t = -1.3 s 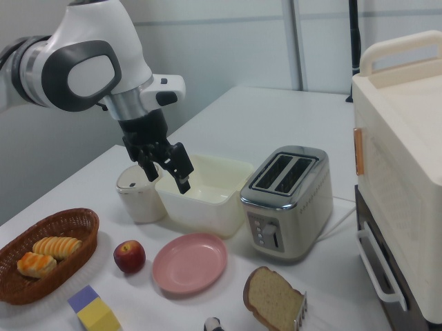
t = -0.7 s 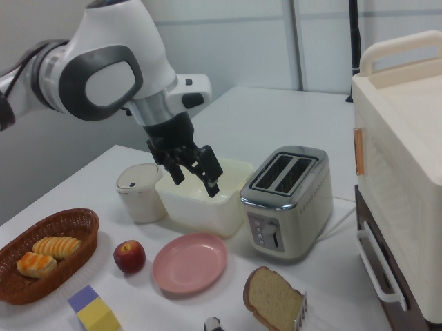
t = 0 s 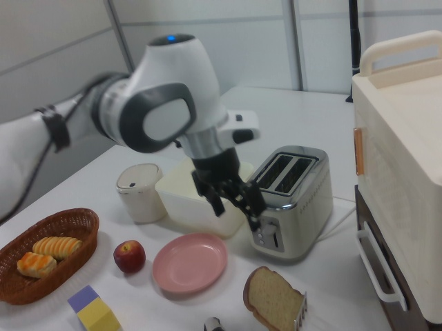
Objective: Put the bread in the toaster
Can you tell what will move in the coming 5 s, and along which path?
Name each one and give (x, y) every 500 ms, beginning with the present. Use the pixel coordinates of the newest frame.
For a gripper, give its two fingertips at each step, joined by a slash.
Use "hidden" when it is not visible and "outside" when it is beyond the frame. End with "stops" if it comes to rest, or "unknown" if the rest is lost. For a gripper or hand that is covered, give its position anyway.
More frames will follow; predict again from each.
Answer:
slice of bread: (274, 301) (274, 301) (274, 301) (274, 301) (274, 301) (275, 302) (276, 299) (279, 293) (281, 288) (270, 231) (263, 179)
gripper: (256, 228)/(223, 215) (281, 263)/(248, 253) (270, 262)/(238, 257) (270, 272)/(237, 266) (275, 289)/(242, 280) (271, 296)/(250, 290) (264, 294)/(259, 293) (270, 293)/(266, 292) (273, 279)/(268, 277) (267, 236)/(263, 236) (256, 165)/(251, 165)

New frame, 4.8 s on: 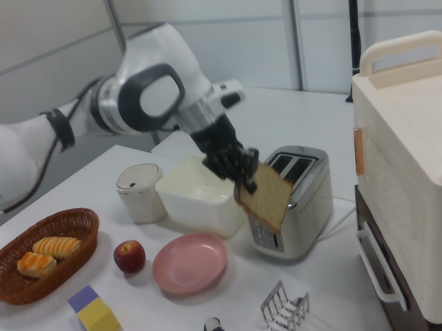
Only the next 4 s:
slice of bread: (263, 196) (262, 156) (260, 146) (258, 154) (256, 163) (264, 167) (272, 171) stops
gripper: (254, 192)/(250, 192) (256, 142)/(252, 143) (249, 145)/(245, 145) (248, 150)/(243, 151) (250, 166)/(246, 166) (258, 165)/(242, 167) (262, 153)/(232, 155) (209, 150)/(179, 146) (179, 168)/(149, 160)

